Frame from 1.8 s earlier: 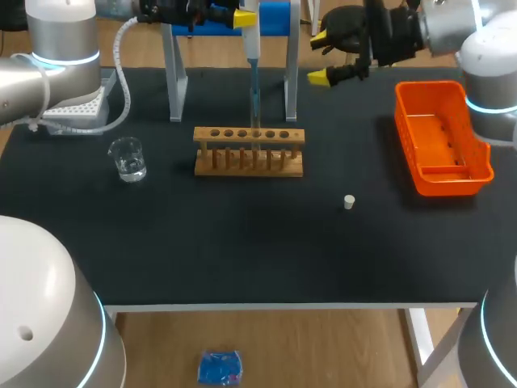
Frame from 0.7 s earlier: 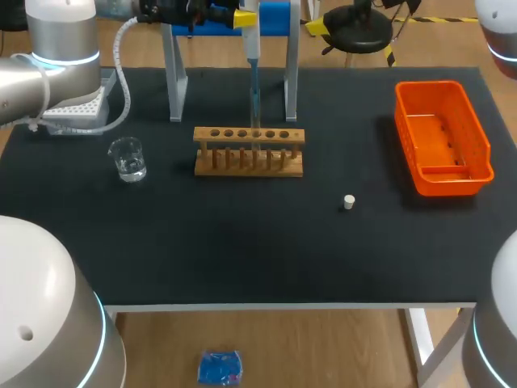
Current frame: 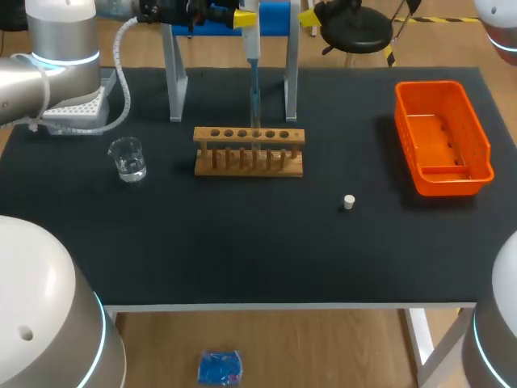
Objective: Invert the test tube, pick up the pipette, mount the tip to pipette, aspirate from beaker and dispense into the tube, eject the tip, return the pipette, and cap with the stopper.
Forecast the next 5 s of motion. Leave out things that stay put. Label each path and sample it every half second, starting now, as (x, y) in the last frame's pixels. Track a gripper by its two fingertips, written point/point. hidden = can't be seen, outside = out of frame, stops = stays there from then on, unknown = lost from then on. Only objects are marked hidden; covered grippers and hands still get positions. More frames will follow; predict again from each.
robot's right gripper: (298, 21)/outside outside outside outside outside outside outside outside outside outside outside

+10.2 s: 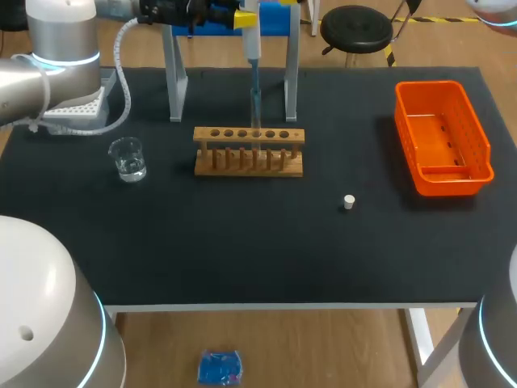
white and blue pipette: (252, 39) (252, 39) (252, 39) (252, 39) (252, 39) (252, 39) (252, 38) (252, 36) (252, 32) (254, 28) (255, 26)
robot's left gripper: (259, 8)/(257, 16) (259, 8)/(257, 16) (259, 8)/(257, 16) (259, 8)/(257, 16) (259, 8)/(257, 16) (259, 8)/(257, 16) (259, 8)/(257, 16) (259, 5)/(257, 13) (260, 1)/(258, 9) outside/(261, 6) outside/(263, 3)
robot's right gripper: outside (302, 51)/(307, 23) (310, 90)/(311, 62) (301, 104)/(302, 76) (295, 111)/(295, 83) stops

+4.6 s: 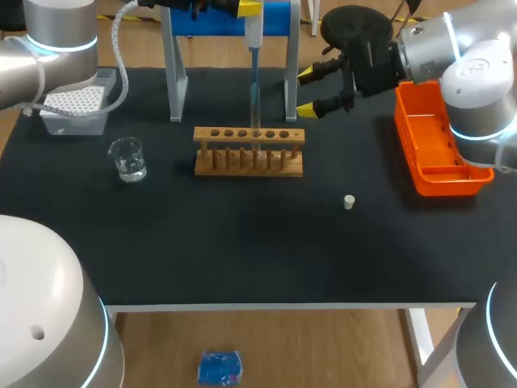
white and blue pipette: (254, 27) (255, 25) (256, 24) (257, 23) (257, 21) (258, 20) (260, 17) (261, 15) (263, 12) (263, 9) (243, 6)
robot's left gripper: outside/(262, 5) outside/(264, 3) outside/(265, 2) outside/(266, 1) outside outside outside outside outside outside outside

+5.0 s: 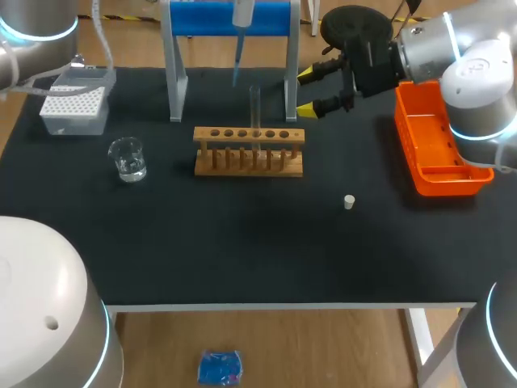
white and blue pipette: (243, 6) (237, 45) (236, 80) (252, 98) (256, 105) stops
robot's left gripper: outside (235, 17)/(234, 26) (245, 51)/(245, 62) (261, 71)/(263, 82) (265, 76)/(266, 86) stops
robot's right gripper: (295, 111)/(295, 83) (295, 111)/(295, 83) (295, 111)/(295, 83) (295, 111)/(295, 83) (295, 111)/(295, 83) (295, 111)/(295, 83) (295, 111)/(295, 83) (295, 111)/(295, 83) (320, 121)/(317, 91) (352, 144)/(342, 110) (344, 147)/(333, 110)

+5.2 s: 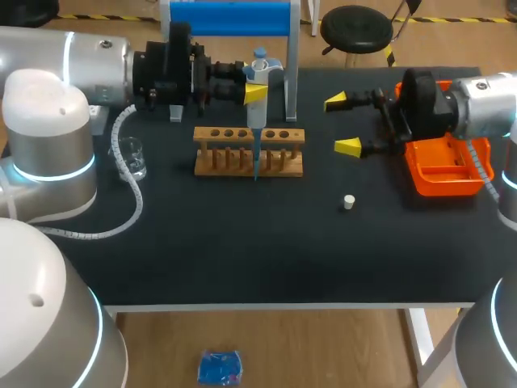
white and blue pipette: (258, 106) (258, 106) (258, 106) (258, 106) (258, 106) (258, 106) (258, 107) (258, 108) (279, 111) (331, 106) (404, 84)
robot's left gripper: (266, 77)/(268, 87) (267, 77)/(268, 87) (267, 77)/(268, 87) (267, 77)/(268, 87) (267, 77)/(268, 87) (267, 77)/(268, 87) (267, 78)/(268, 88) (267, 78)/(268, 88) (265, 66)/(269, 100) stops
robot's right gripper: (333, 145)/(323, 109) (299, 134)/(291, 101) (275, 134)/(272, 100) (260, 131)/(260, 96) (246, 127)/(248, 93) (244, 121)/(245, 94) (244, 112)/(245, 103) (244, 112)/(244, 103) (256, 117)/(256, 107) (319, 113)/(316, 103) (395, 86)/(392, 77)

